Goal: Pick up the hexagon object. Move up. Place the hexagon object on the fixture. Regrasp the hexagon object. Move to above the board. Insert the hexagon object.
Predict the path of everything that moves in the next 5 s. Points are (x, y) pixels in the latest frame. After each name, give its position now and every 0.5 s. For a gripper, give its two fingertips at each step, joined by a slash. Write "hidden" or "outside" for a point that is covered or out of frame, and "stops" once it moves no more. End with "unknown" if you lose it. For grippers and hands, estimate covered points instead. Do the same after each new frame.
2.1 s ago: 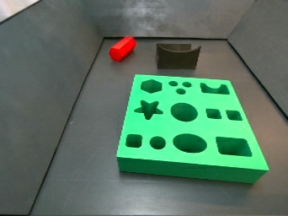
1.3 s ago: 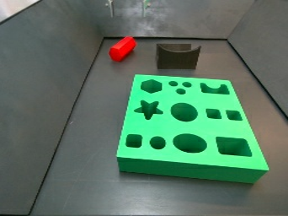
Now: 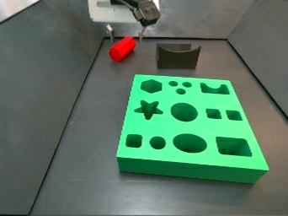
red hexagonal prism: (122, 49) (124, 49) (124, 50) (125, 51) (124, 51) (123, 52) (122, 41) (122, 30) (121, 14) (119, 3) (125, 3)
gripper: (140, 44)/(116, 43) (139, 55)/(116, 53) (138, 56)/(115, 54) (133, 57)/(119, 56) (131, 58)/(120, 57) (129, 58)/(119, 57) (129, 49)/(118, 48) (129, 37)/(118, 36) (129, 22)/(117, 21) (127, 2)/(115, 2) (133, 11)/(120, 9)

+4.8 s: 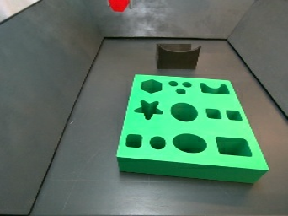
red hexagonal prism: (120, 2) (132, 6) (144, 8) (157, 1) (165, 1) (174, 3) (177, 13) (178, 31) (178, 44) stops
gripper: (129, 8)/(115, 7) (140, 13)/(126, 12) (151, 16)/(137, 15) (165, 10)/(151, 9) (175, 6)/(160, 6) (184, 5)/(170, 6) (189, 15)/(175, 15) (187, 38)/(174, 38) (186, 51)/(174, 50) (194, 50)/(167, 50) (198, 34)/(170, 34)

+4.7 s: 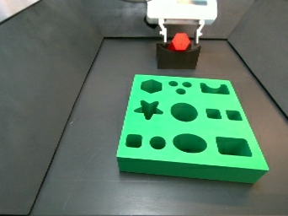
gripper: (196, 45)/(169, 45) (200, 25)/(171, 24) (207, 5)/(174, 2) (207, 2)/outside (205, 2)/outside (204, 1)/outside outside outside (198, 2)/(167, 0) (192, 26)/(164, 25) (190, 42)/(164, 42)

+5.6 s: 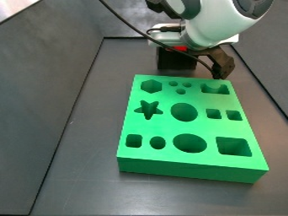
red hexagonal prism: (178, 46) (176, 43) (172, 22) (167, 6) (163, 0) hidden hidden hidden hidden hidden (161, 26)
gripper: (190, 48)/(164, 49) (182, 43)/(170, 43) (179, 25)/(167, 24) (177, 2)/(163, 2) outside outside outside outside outside outside (173, 23)/(153, 17)

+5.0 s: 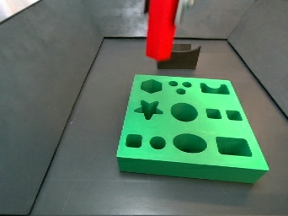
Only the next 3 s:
red hexagonal prism: (161, 26) (159, 42) (157, 55) (156, 58) (154, 62) (154, 67) (155, 69)
gripper: (173, 23)/(153, 17) (170, 48)/(153, 41) (166, 59)/(150, 53) (163, 61)/(148, 55) (163, 61)/(148, 55) (162, 66)/(147, 60) (165, 70)/(149, 64)

